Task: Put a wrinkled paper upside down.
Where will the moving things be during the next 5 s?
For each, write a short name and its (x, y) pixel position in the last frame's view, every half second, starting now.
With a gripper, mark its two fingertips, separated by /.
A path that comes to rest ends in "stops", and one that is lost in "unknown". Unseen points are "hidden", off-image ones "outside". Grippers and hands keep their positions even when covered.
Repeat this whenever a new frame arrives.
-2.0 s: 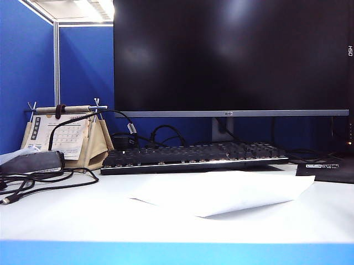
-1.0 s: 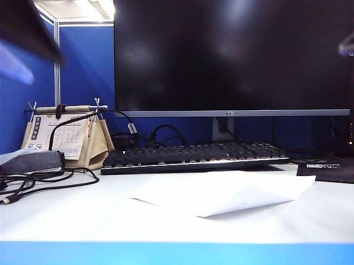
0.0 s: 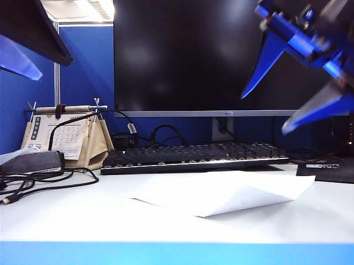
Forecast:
wrinkled white paper: (221, 191) (221, 191) (219, 191) (216, 190) (216, 190) (213, 188) (235, 172) (298, 106) (296, 67) (256, 98) (247, 113)
robot's left gripper: (39, 76)/(69, 63) (40, 77)/(68, 65) (45, 76)/(71, 61) (45, 77)/(71, 61) (42, 80)/(68, 65) (43, 79)/(69, 64) (44, 77)/(70, 62) (43, 78)/(69, 63) (47, 75)/(73, 59) stops
robot's right gripper: (241, 95)/(283, 125) (248, 123)/(298, 163) (225, 157)/(258, 200) (221, 149)/(254, 195) (226, 187)/(250, 218) (234, 196)/(235, 197) (255, 174)/(257, 175) (334, 89)/(335, 89) outside (333, 55)/(334, 54) (306, 57)/(306, 56)

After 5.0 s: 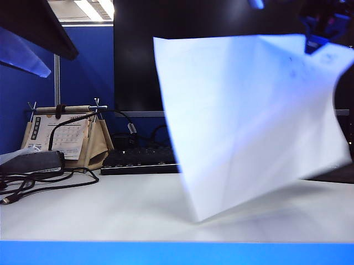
wrinkled white paper: (246, 114) (244, 67) (213, 101) (232, 144) (242, 179) (287, 198) (290, 198) stops
robot's left gripper: (48, 73)/(74, 57) (46, 76)/(72, 60) (47, 74)/(73, 58) (50, 71)/(77, 54) (49, 73)/(75, 56) (49, 72)/(75, 56) (41, 45)/(78, 31) (24, 85)/(67, 74) outside/(24, 162) outside outside
robot's right gripper: (304, 55)/(305, 54) (293, 17)/(294, 16) (265, 57)/(266, 57) (303, 155)/(304, 154) (313, 223)/(326, 216) (287, 205)/(313, 196) (292, 10)/(317, 14) outside outside outside outside

